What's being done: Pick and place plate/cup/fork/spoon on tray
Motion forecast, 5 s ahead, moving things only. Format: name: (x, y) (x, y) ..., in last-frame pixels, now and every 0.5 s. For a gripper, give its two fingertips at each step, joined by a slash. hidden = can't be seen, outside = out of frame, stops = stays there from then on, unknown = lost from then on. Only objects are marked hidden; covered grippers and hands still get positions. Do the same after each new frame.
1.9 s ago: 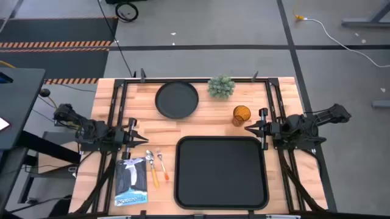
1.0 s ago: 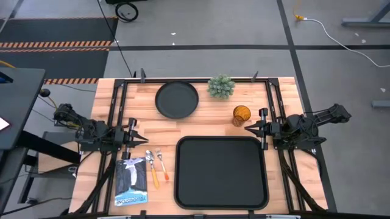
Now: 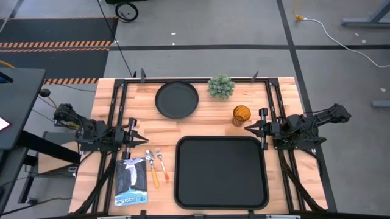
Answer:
amber plastic cup: (241, 116) (241, 116) (241, 116) (241, 116) (241, 116) (241, 116) (241, 116) (241, 116) (241, 116) (238, 117) (231, 120)
robot's left gripper: (149, 140)/(148, 142) (149, 140)/(148, 142) (144, 135)/(144, 137) (143, 134)/(142, 135) (146, 115)/(146, 116) (156, 114)/(156, 115) (168, 109)/(168, 110) (191, 110)/(191, 111) (211, 113)/(212, 117) (216, 116)/(216, 122) (221, 122)/(220, 128)
robot's right gripper: (245, 128)/(245, 127) (245, 128)/(245, 127) (245, 128)/(245, 127) (248, 122)/(248, 121) (249, 109)/(250, 108) (248, 99)/(248, 99) (246, 101)/(246, 100) (250, 99)/(250, 99) (251, 101)/(251, 101) (249, 110)/(249, 109) (240, 116)/(240, 116)

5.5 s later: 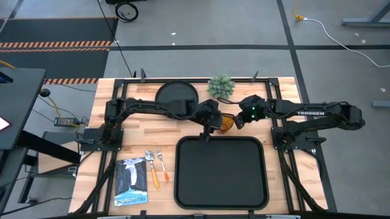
amber plastic cup: (224, 123) (224, 123) (224, 123) (224, 123) (224, 125) (234, 141) (243, 150) (242, 152) (244, 152) (245, 152) (248, 150)
robot's left gripper: (221, 124)/(219, 130) (221, 125)/(218, 131) (220, 125)/(218, 129) (218, 126)/(217, 127) (224, 127)/(223, 127) (234, 146)/(234, 147) (239, 155)/(239, 156) (236, 156)/(236, 156) (239, 153)/(238, 157) (242, 152)/(239, 157) (243, 150)/(238, 153)
robot's right gripper: (234, 119)/(234, 119) (237, 118)/(237, 118) (240, 116)/(240, 116) (240, 116)/(240, 116) (244, 113)/(244, 113) (254, 100)/(254, 100) (253, 102)/(253, 102) (251, 101)/(251, 101) stops

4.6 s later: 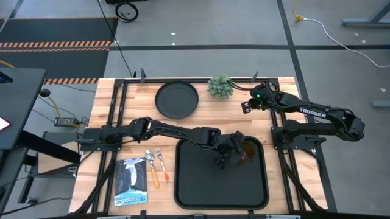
amber plastic cup: (246, 151) (248, 150) (253, 148) (255, 147) stops
robot's left gripper: (242, 152)/(239, 157) (244, 150)/(239, 153) (250, 149)/(246, 152) (249, 143)/(246, 146) (235, 140)/(233, 144) (215, 138)/(214, 141) (207, 134)/(206, 136) (199, 123)/(200, 125) (187, 111)/(188, 113) (168, 95)/(171, 96) (152, 90)/(157, 91)
robot's right gripper: (249, 102)/(249, 102) (249, 102)/(249, 102) (248, 103)/(248, 103) (248, 103)/(248, 103) (248, 103)/(248, 103) (246, 98)/(246, 98) (238, 90)/(238, 89) (239, 87)/(239, 87) (239, 88)/(239, 88) (236, 91)/(237, 91) (231, 94)/(231, 94)

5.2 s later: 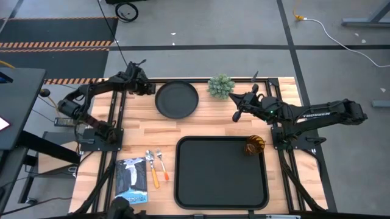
round black plate: (177, 100) (177, 100) (176, 100) (175, 102) (176, 105) (181, 112) (196, 134) (209, 154) (217, 163) (223, 169) (224, 174)
robot's left gripper: (151, 92)/(156, 92) (155, 97)/(159, 97) (156, 97)/(158, 98) (156, 98)/(156, 98) (159, 96)/(159, 96) (166, 99)/(166, 99) (182, 116)/(183, 116) (198, 133)/(198, 133) (207, 144)/(207, 144) (207, 149)/(207, 150) (206, 156)/(206, 156)
robot's right gripper: (229, 94)/(229, 94) (228, 95)/(228, 94) (228, 95)/(228, 95) (228, 95)/(228, 95) (228, 95)/(228, 95) (229, 94)/(229, 94) (235, 88)/(235, 88) (238, 86)/(238, 86) (242, 85)/(242, 85) (246, 82)/(246, 82) (243, 86)/(243, 86)

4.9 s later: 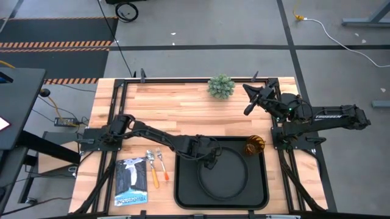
robot's left gripper: (205, 155)/(205, 155) (209, 160)/(210, 161) (208, 158)/(212, 161) (197, 151)/(202, 155) (176, 161)/(181, 163) (169, 167)/(174, 168) (181, 176)/(184, 181) (184, 170)/(189, 173) (173, 165)/(179, 166) (163, 166)/(169, 166) (163, 164)/(169, 164)
robot's right gripper: (243, 86)/(243, 86) (243, 86)/(243, 86) (242, 88)/(242, 88) (242, 88)/(242, 88) (240, 91)/(240, 91) (238, 95)/(238, 95) (236, 98)/(236, 98) (236, 97)/(236, 97) (233, 99)/(233, 99) stops

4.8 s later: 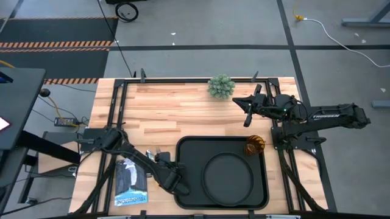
robot's left gripper: (162, 165)/(167, 165) (154, 162)/(160, 161) (151, 160)/(157, 160) (159, 160)/(164, 159) (160, 161)/(165, 160) (162, 162)/(164, 161) (163, 161)/(164, 161) (164, 161)/(164, 161) (164, 160)/(165, 160) (172, 160)/(173, 160) (185, 159)/(185, 159)

